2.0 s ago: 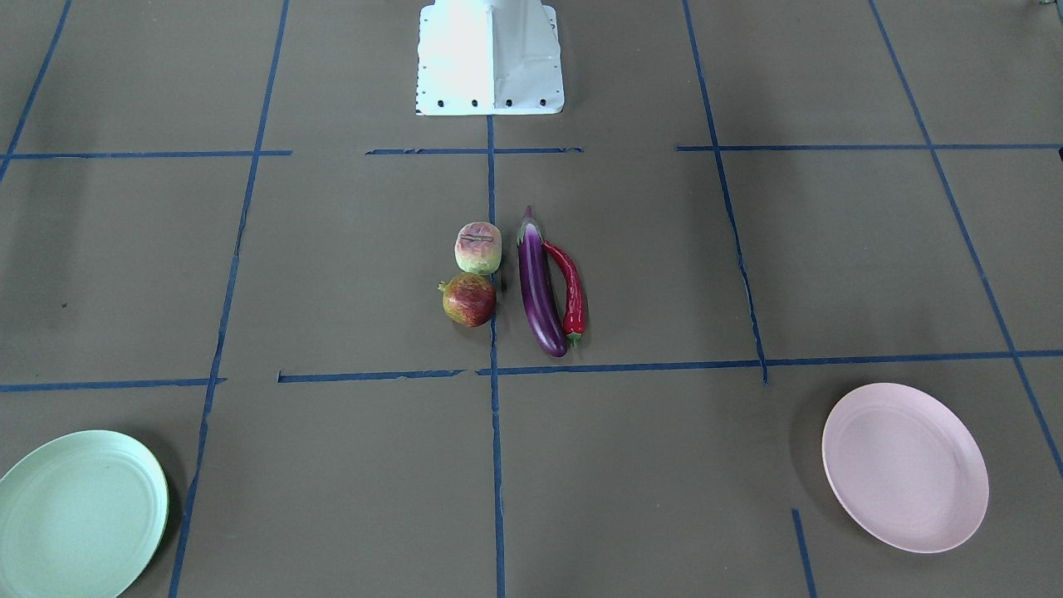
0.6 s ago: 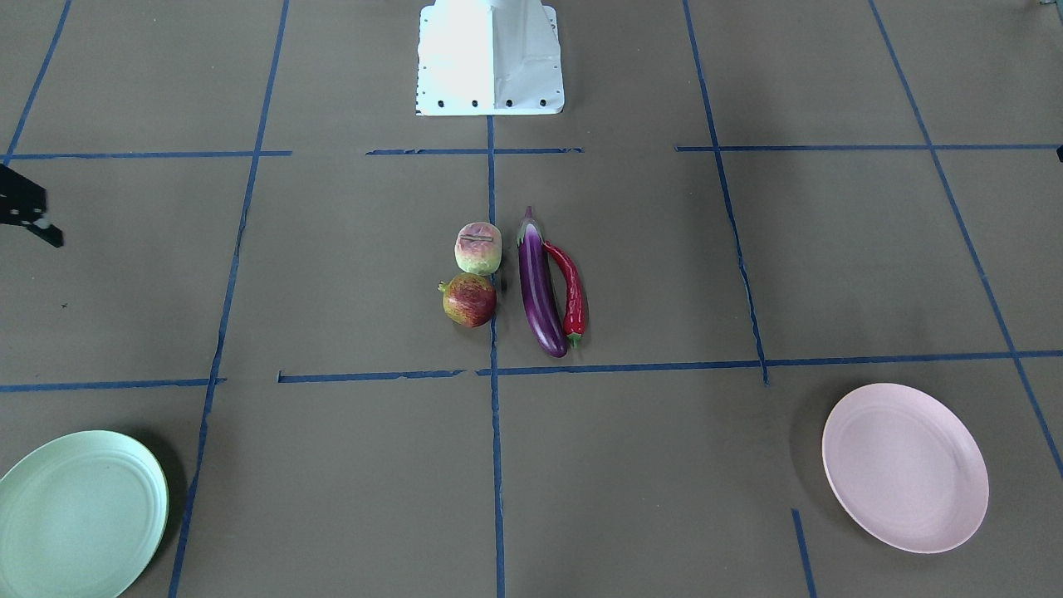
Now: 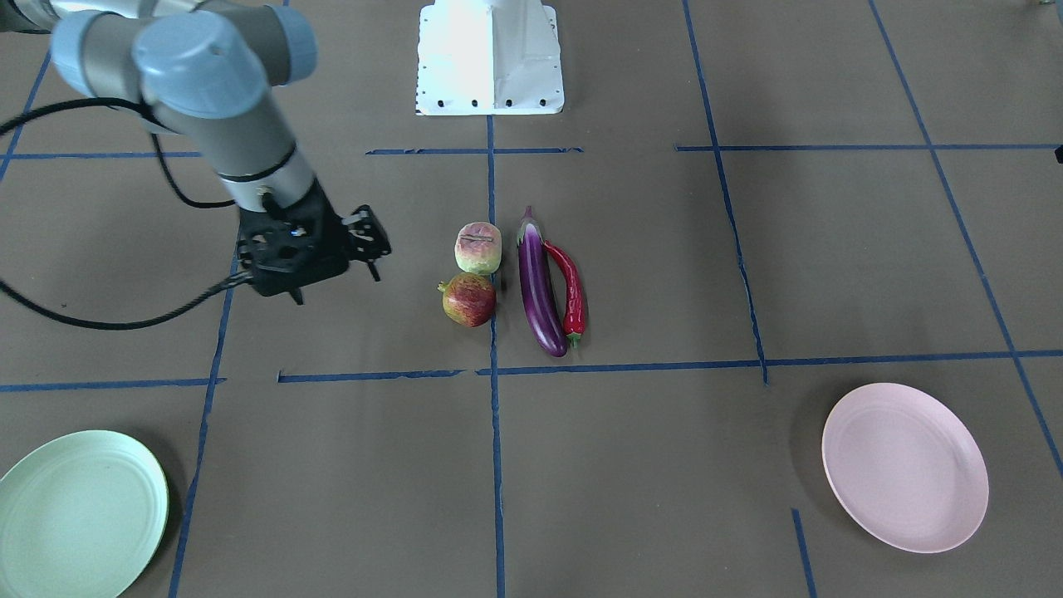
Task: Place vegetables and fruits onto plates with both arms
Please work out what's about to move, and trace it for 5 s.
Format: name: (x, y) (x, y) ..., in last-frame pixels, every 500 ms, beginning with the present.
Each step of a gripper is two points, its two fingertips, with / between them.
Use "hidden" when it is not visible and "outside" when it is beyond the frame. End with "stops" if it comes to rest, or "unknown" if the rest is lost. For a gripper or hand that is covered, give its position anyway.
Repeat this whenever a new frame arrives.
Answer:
red pomegranate: (468, 301) (468, 301) (464, 306) (452, 321) (424, 343) (227, 428) (147, 449) (66, 469) (47, 472) (54, 466) (56, 465)
robot's left gripper: outside outside outside outside outside outside outside outside outside outside/(1061, 161) outside
robot's right gripper: (403, 285)/(334, 304) (485, 297)/(424, 311) (501, 300)/(444, 312) (496, 301)/(446, 313) (456, 339)/(399, 355) (247, 424)/(177, 457) (96, 471)/(26, 508) (74, 462)/(7, 494) (75, 464)/outside outside outside

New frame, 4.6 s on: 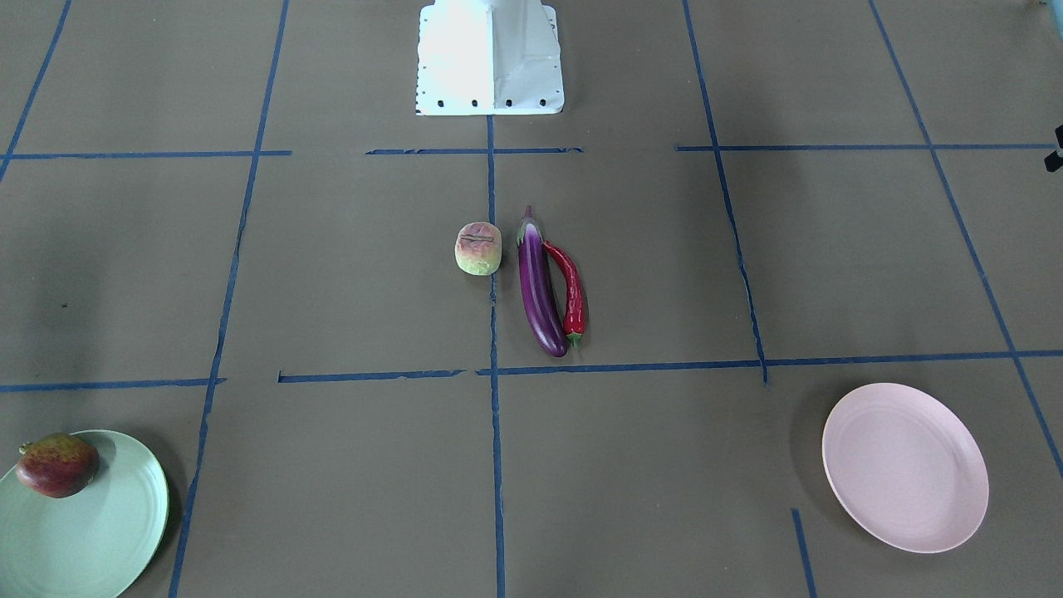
purple eggplant: (538, 287) (538, 287) (538, 287) (538, 287) (538, 287) (538, 287) (549, 293) (652, 344) (755, 396) (858, 447) (902, 462)
robot's left gripper: outside/(1060, 167) outside (970, 235)/(903, 220) (761, 247)/(699, 244) (617, 276)/(559, 286) (572, 275)/(520, 287) (556, 279)/(516, 288) (540, 291)/(518, 296) (633, 348)/(607, 353) (855, 441)/(828, 444) (911, 459)/(886, 459)

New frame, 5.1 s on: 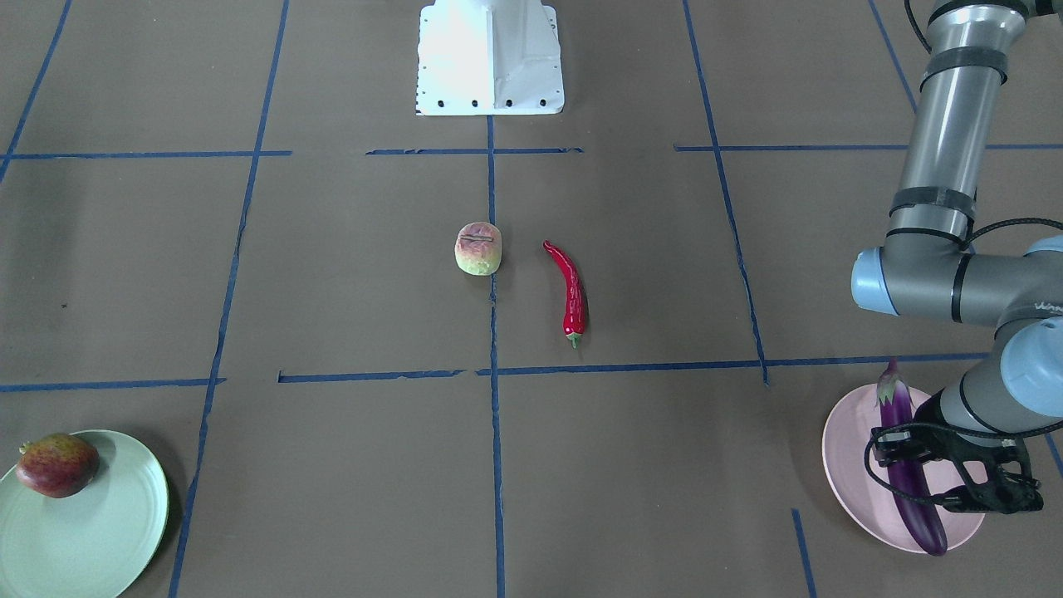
robot's left gripper: (912, 458)/(884, 458) (964, 446)/(897, 442) (988, 421)/(920, 416) (980, 413)/(909, 407) (961, 410)/(892, 406) (950, 408)/(880, 404) (937, 407)/(868, 403) (936, 406)/(868, 402) (929, 402)/(861, 398) (916, 398)/(849, 395) (913, 398)/(846, 394)
robot's right gripper: outside outside (97, 287)/(24, 311) (341, 267)/(275, 281) (481, 255)/(417, 260) (507, 256)/(447, 259) (509, 252)/(452, 255) (501, 261)/(456, 263) (412, 346)/(358, 353) (200, 472)/(134, 492) (120, 498)/(57, 522)

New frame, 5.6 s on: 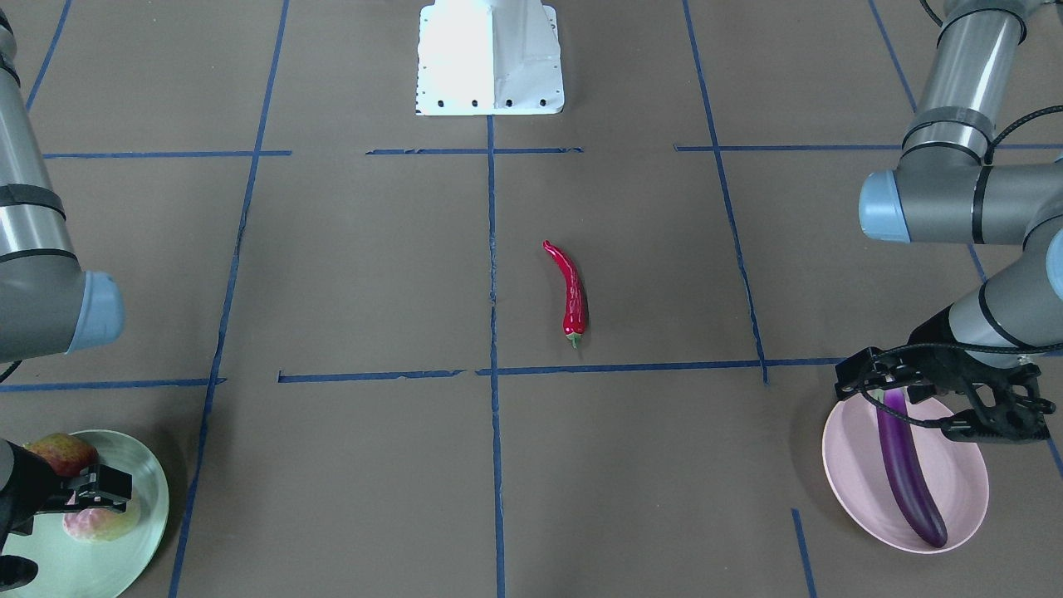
red chili pepper: (570, 294) (570, 294) (570, 294) (570, 294) (623, 322) (707, 365) (791, 409) (867, 445) (867, 450) stops
robot's left gripper: (906, 396)/(839, 391) (798, 362)/(734, 363) (689, 319)/(630, 324) (625, 291)/(570, 297) (590, 275)/(552, 279) (588, 290)/(577, 292) (735, 367)/(723, 370) (891, 431)/(877, 433) (922, 437)/(872, 441) (1038, 409)/(968, 401) outside/(1061, 285)
robot's right gripper: (118, 504)/(34, 524) (1, 462)/outside outside outside outside outside outside outside outside outside outside

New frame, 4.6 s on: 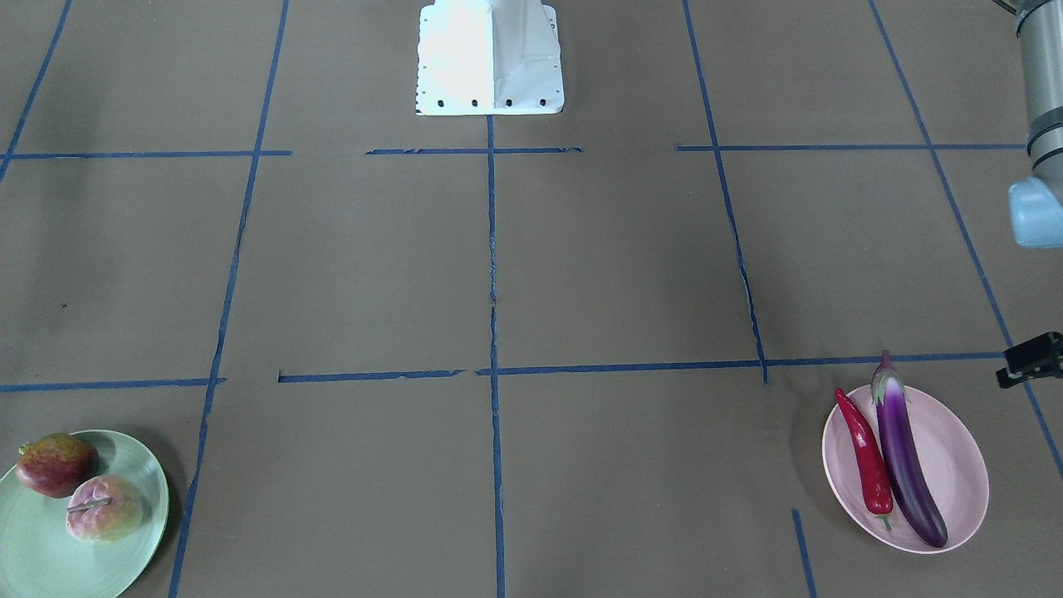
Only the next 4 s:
robot's left gripper: outside/(1004, 380) outside outside outside stops

